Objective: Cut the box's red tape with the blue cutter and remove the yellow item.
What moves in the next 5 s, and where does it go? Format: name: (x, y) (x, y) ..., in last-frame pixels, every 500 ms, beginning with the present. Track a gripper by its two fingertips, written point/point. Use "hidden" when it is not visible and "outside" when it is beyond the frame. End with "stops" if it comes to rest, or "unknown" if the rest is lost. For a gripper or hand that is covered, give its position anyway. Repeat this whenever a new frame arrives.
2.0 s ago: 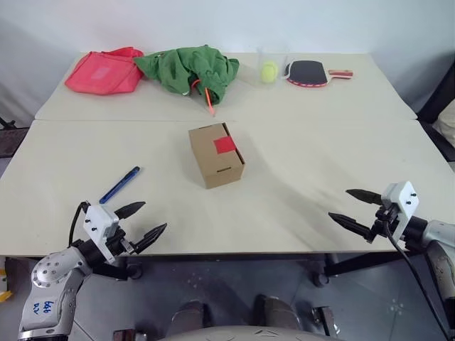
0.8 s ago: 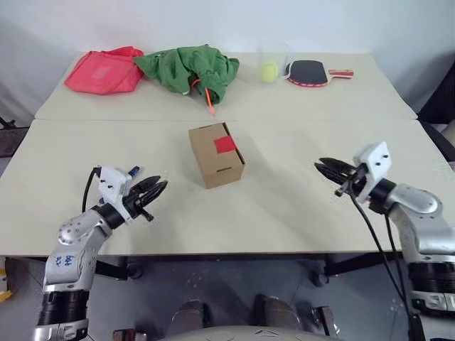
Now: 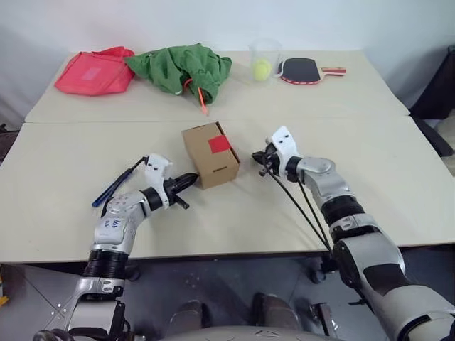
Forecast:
cardboard box with red tape: (211, 155) (215, 153) (226, 168) (216, 173) (228, 172) (229, 175) (229, 175) (233, 174) (235, 173) stops
left gripper: (197, 174)/(198, 176) (205, 177)/(205, 179) (214, 189)/(214, 191) (211, 201)/(211, 203) (223, 197)/(223, 199) (212, 199)/(212, 201) (225, 205)/(225, 207) (237, 203)/(237, 205) (240, 203)/(240, 205) (218, 180)/(219, 182) (166, 157)/(172, 161)
right gripper: (252, 154)/(252, 156) (242, 157)/(242, 160) (254, 179)/(254, 182) (246, 173)/(246, 176) (264, 169)/(264, 171) (273, 160)/(273, 162) (256, 158)/(256, 161) (259, 165)/(259, 168) (260, 163)/(260, 166) (267, 153)/(267, 156) (292, 140)/(289, 145)

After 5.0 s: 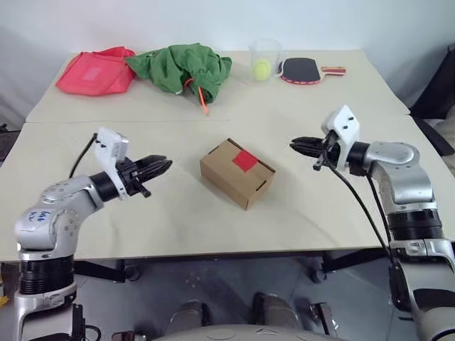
blue cutter: hidden hidden hidden (114, 187) (114, 187) (119, 191) (144, 206) (174, 223) (204, 240) stops
left gripper: (166, 157)/(172, 161) (140, 164)/(154, 173) (114, 175)/(133, 188) (95, 183)/(117, 197) (102, 187)/(113, 197) (112, 196)/(115, 200) (136, 209)/(137, 213) (164, 223)/(164, 228) (193, 237)/(191, 243) stops
right gripper: (292, 140)/(289, 145) (294, 141)/(286, 158) (290, 148)/(281, 173) (287, 153)/(277, 185) (297, 152)/(286, 184) (300, 152)/(288, 184) (286, 169)/(276, 197) (263, 199)/(258, 219) (240, 229)/(240, 240) (224, 234)/(225, 237) (222, 241)/(223, 245)

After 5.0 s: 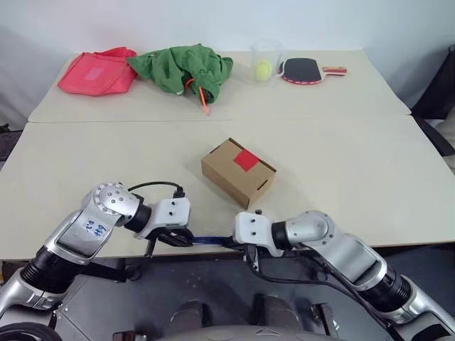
right gripper: (222, 241)/(223, 245) (219, 236)/(221, 240) (226, 234)/(228, 237) (228, 234)/(229, 237) (227, 235)/(228, 238) (226, 236)/(227, 240) (225, 237)/(226, 241) (222, 238)/(223, 241) (217, 238)/(218, 241) (209, 239)/(209, 242) (202, 239)/(203, 242)

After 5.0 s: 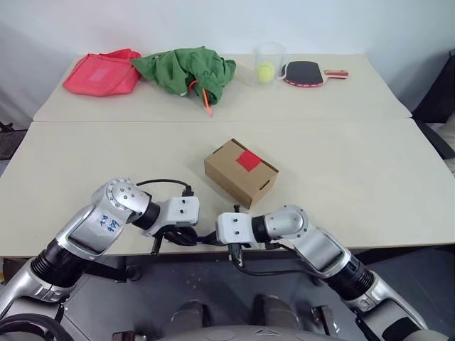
blue cutter: (210, 239) (213, 236) (216, 207) (216, 154) (224, 147) (229, 147) (230, 147) (230, 145) (237, 136) (268, 126) (270, 132)
left gripper: (197, 237)/(196, 244) (201, 234)/(200, 240) (205, 206)/(205, 213) (204, 156)/(206, 163) (213, 145)/(213, 154) (219, 145)/(219, 153) (220, 145)/(220, 153) (214, 139)/(216, 153) (195, 119)/(204, 154) (208, 133)/(212, 149) (218, 152)/(219, 157)
right gripper: (202, 239)/(203, 242) (208, 225)/(209, 228) (241, 179)/(235, 191) (277, 123)/(259, 151) (264, 123)/(245, 142) (244, 136)/(229, 153) (240, 139)/(228, 151) (239, 139)/(233, 147) (248, 131)/(243, 138) (277, 123)/(272, 129) (276, 129)/(272, 136)

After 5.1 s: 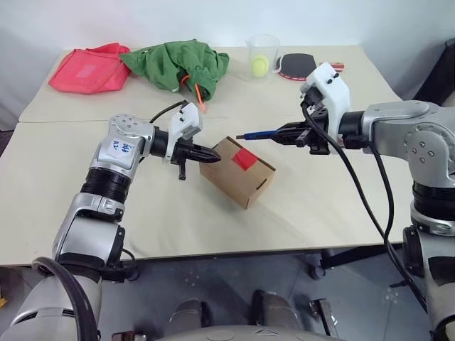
blue cutter: (269, 134) (257, 132) (260, 139) (265, 142) (269, 144) (278, 146) (284, 148) (287, 150) (284, 153) (288, 161) (289, 164)
left gripper: (220, 156)/(220, 159) (221, 158)/(222, 161) (223, 156)/(224, 159) (225, 155)/(225, 158) (226, 155)/(227, 158) (228, 155)/(229, 158) (230, 154)/(231, 157) (231, 153)/(231, 155) (230, 151)/(230, 154) (233, 151)/(233, 153) (234, 152)/(234, 155)
right gripper: (274, 131)/(270, 138) (263, 129)/(259, 136) (264, 135)/(261, 142) (270, 139)/(266, 145) (274, 141)/(271, 147) (284, 142)/(280, 148) (293, 143)/(289, 151) (297, 145)/(293, 153) (293, 149)/(288, 156) (299, 156)/(294, 165) (301, 159)/(296, 169)

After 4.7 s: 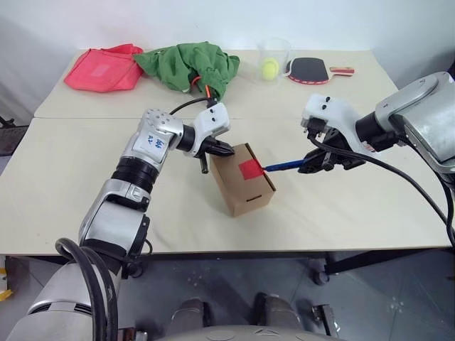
blue cutter: (290, 165) (288, 163) (286, 162) (290, 170) (304, 172) (312, 164) (329, 169) (329, 183) (331, 187) stops
left gripper: (234, 151)/(234, 153) (235, 152)/(235, 155) (236, 154)/(236, 157) (238, 154)/(238, 157) (241, 154)/(241, 157) (241, 155)/(241, 158) (239, 156)/(239, 158) (237, 158)/(237, 161) stops
right gripper: (303, 161)/(298, 170) (300, 159)/(295, 168) (297, 157)/(292, 166) (299, 166)/(294, 174) (317, 167)/(312, 175) (322, 164)/(317, 171) (335, 172)/(331, 177) (347, 182)/(332, 189) (361, 147)/(333, 168) (327, 137)/(301, 161) (297, 138)/(276, 161)

